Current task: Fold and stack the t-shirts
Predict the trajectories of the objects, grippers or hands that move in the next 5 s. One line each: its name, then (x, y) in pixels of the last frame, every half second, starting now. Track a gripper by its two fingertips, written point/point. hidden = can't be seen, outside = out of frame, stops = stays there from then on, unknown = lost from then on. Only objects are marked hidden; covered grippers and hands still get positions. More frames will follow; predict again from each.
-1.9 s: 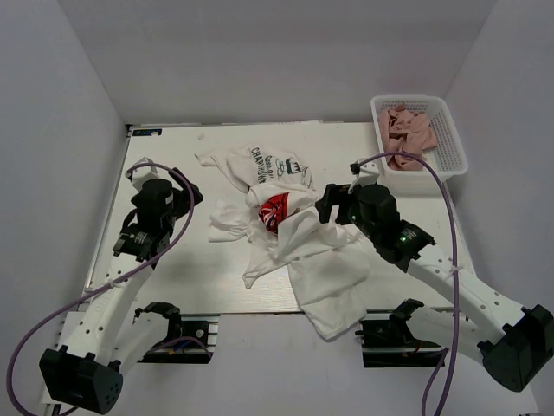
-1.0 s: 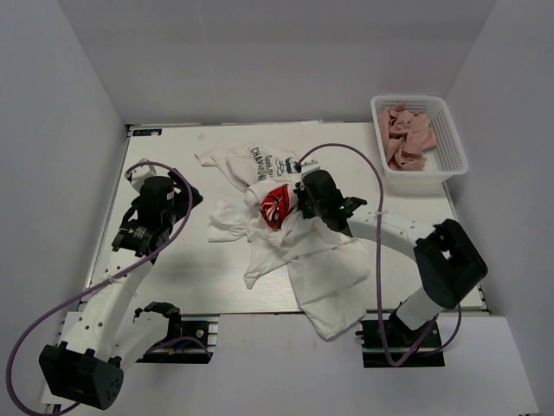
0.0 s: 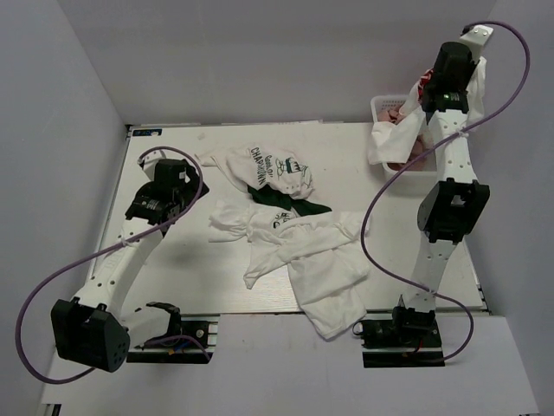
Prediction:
white t-shirt with red print: (422, 113) (422, 113) (414, 127) (408, 139) stops
white and dark green t-shirt: (267, 175) (267, 175) (267, 175) (267, 175) (267, 175) (277, 159) (323, 56) (447, 56) (416, 118) (417, 127) (417, 133)
robot's left gripper: (176, 203)/(201, 186) (183, 201)/(207, 185) (186, 200)/(211, 185) (187, 202)/(212, 188) (179, 209)/(203, 193) (180, 214)/(203, 197) (181, 216)/(204, 198) (184, 206)/(208, 190) (193, 213)/(217, 200) (196, 222)/(220, 210) (193, 249)/(217, 236)
robot's right gripper: (466, 74)/(469, 75) (493, 56)/(496, 57) (400, 132)/(424, 138) (341, 111)/(370, 106) (267, 180)/(287, 169) (278, 167)/(278, 167) (353, 25)/(353, 25) outside (437, 93)/(438, 93) (405, 109)/(431, 116) (370, 155)/(396, 162)

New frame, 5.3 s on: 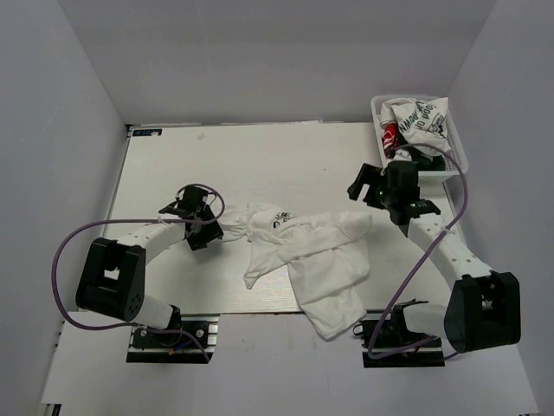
white t-shirt with cactus lettering: (305, 254) (305, 254) (297, 220) (292, 180) (302, 191) (287, 243) (275, 243) stops
robot's left gripper: (207, 244)/(221, 237) (227, 229)/(227, 229) (206, 182)/(206, 182) (126, 130)/(126, 130) (61, 140)/(61, 140) (141, 196)/(157, 183) (157, 202)/(179, 182) (190, 247)/(210, 230) (190, 255)/(210, 239) (183, 251)/(203, 232) (175, 251)/(195, 233)
robot's right gripper: (350, 189)/(374, 196) (352, 220)/(361, 224) (374, 181)/(374, 181) (448, 99)/(448, 99) (515, 58)/(515, 58) (364, 165)/(369, 166) (312, 199)/(337, 196) (285, 265)/(305, 247) (298, 250)/(299, 250) stops

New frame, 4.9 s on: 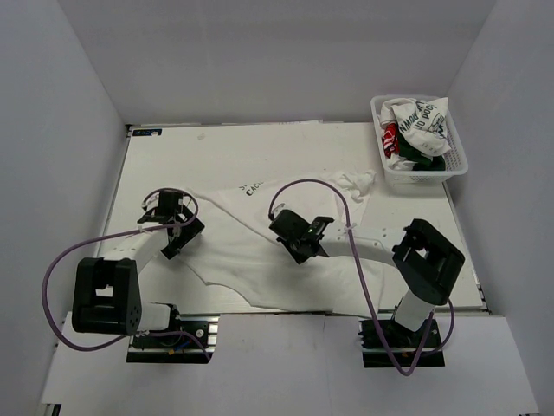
white t-shirt with cactus lettering: (275, 243) (277, 244) (280, 234) (283, 225) (282, 224) (281, 223) (270, 215) (268, 222) (268, 222) (267, 206) (264, 193)
robot's left gripper: (177, 251)/(197, 232) (173, 254)/(194, 235) (170, 247)/(192, 231) (168, 237)/(191, 223) (184, 207)/(206, 192) (201, 185)/(221, 172) (191, 146)/(208, 132) (198, 138)/(217, 125) (196, 203)/(219, 191) (187, 179)/(209, 170) (191, 151)/(214, 145)
robot's right gripper: (301, 253)/(301, 253) (294, 198)/(294, 198) (312, 117)/(312, 117) (303, 108)/(326, 100) (322, 162)/(347, 159) (320, 205)/(344, 204) (284, 252)/(304, 241) (282, 229)/(306, 221) (318, 199)/(343, 200) (325, 172)/(348, 176) (327, 161)/(350, 164)

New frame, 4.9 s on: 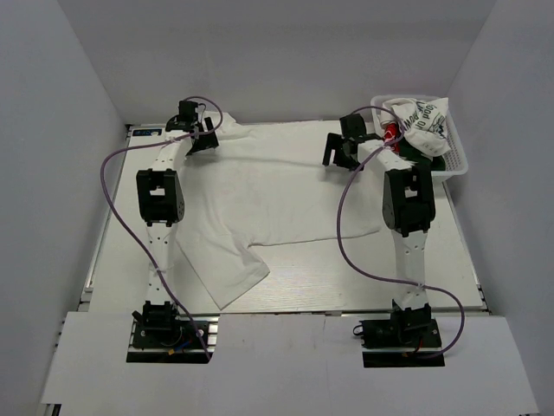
white t-shirt with cactus lettering: (264, 193) (264, 193) (264, 193) (264, 193) (264, 193) (265, 198) (271, 196) (273, 187) (272, 177) (272, 175) (272, 180)
robot's left gripper: (191, 153)/(213, 147) (201, 209)/(227, 198) (210, 300)/(237, 289) (217, 315)/(235, 309) (228, 306)/(228, 306) (223, 308)/(223, 308) (241, 264)/(241, 264) (235, 186)/(235, 186) (218, 158)/(218, 158) (193, 161)/(216, 154) (194, 206)/(217, 196)
robot's right gripper: (326, 164)/(349, 168) (342, 172)/(367, 178) (359, 194)/(384, 204) (364, 220)/(390, 231) (358, 224)/(380, 234) (369, 240)/(369, 240) (372, 247)/(372, 247) (365, 210)/(365, 210) (365, 188)/(365, 189) (345, 186)/(369, 193) (340, 200)/(364, 207)

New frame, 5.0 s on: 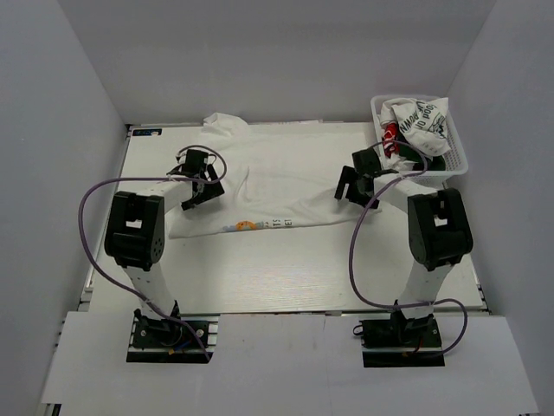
white t-shirt with cactus lettering: (272, 178) (268, 233) (268, 234) (268, 234) (268, 234) (269, 235) (270, 239) (270, 242) (270, 242) (270, 244) (273, 254)
robot's left gripper: (194, 206)/(217, 196) (181, 255)/(205, 239) (192, 138)/(216, 127) (204, 145)/(226, 144) (219, 154)/(221, 154) (217, 159)/(217, 159) (213, 179)/(213, 179) (213, 198)/(213, 198) (213, 200)/(213, 200) (212, 206)/(212, 206) (207, 270)/(210, 268)
robot's right gripper: (340, 200)/(364, 207) (346, 248)/(372, 256) (335, 168)/(360, 176) (339, 160)/(362, 165) (341, 170)/(364, 176) (356, 181)/(356, 181) (357, 183)/(357, 183) (347, 166)/(364, 172) (347, 175)/(357, 179) (362, 187)/(362, 187) (370, 220)/(375, 222)

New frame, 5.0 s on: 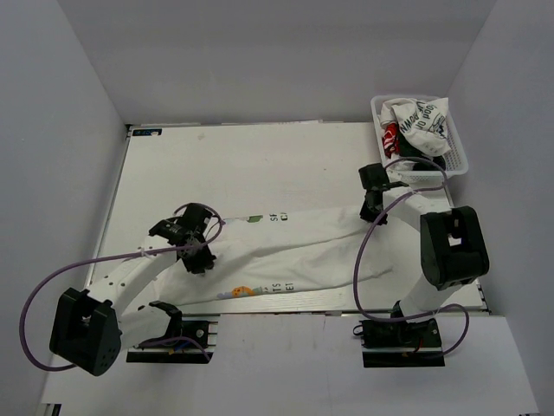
white t-shirt with cactus lettering: (273, 254) (273, 254) (276, 241) (273, 215) (272, 204) (272, 204) (272, 204) (272, 204) (272, 207) (269, 187) (268, 176)
robot's left gripper: (207, 270)/(210, 269) (202, 257)/(228, 244) (220, 217)/(245, 211) (269, 141)/(288, 136) (272, 140)/(291, 135) (254, 225)/(278, 221) (249, 300)/(272, 297) (265, 290)/(265, 290) (262, 290)/(262, 290) (249, 219)/(249, 219) (243, 189)/(243, 189)
robot's right gripper: (370, 220)/(375, 222) (344, 198)/(369, 206) (327, 223)/(350, 230) (295, 286)/(319, 279) (291, 275)/(314, 264) (314, 264)/(340, 264) (315, 282)/(339, 281) (323, 278)/(323, 278) (320, 275)/(320, 275) (298, 201)/(298, 201) (292, 171)/(292, 171)

